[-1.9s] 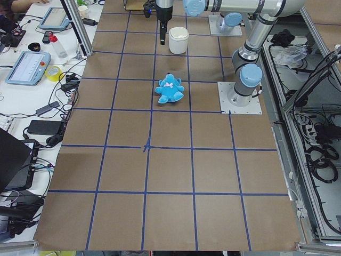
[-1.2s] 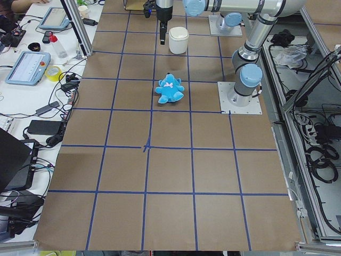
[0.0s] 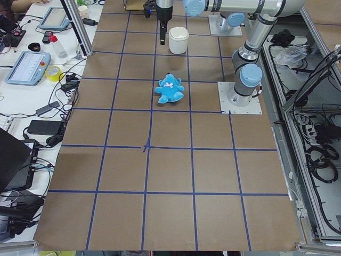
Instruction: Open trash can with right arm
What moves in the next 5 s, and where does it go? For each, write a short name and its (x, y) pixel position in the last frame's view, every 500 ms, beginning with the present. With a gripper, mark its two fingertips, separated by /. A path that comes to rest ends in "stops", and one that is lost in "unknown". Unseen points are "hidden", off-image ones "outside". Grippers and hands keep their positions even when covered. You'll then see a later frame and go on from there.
robot's right gripper: outside outside (175, 9)/(175, 9) (175, 17)/(175, 17) (175, 22)/(175, 22) (178, 25)/(178, 25) (180, 29)/(180, 29) stops

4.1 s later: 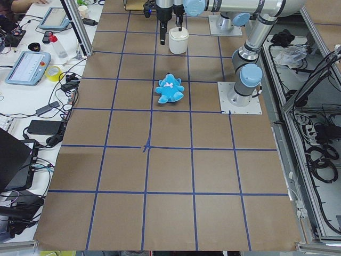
robot's right gripper: (180, 31)/(180, 31) (180, 31)/(180, 31) (179, 31)/(179, 31) (178, 29)/(178, 29) (177, 23)/(177, 23) (176, 11)/(176, 11) (171, 1)/(171, 1) outside outside stops

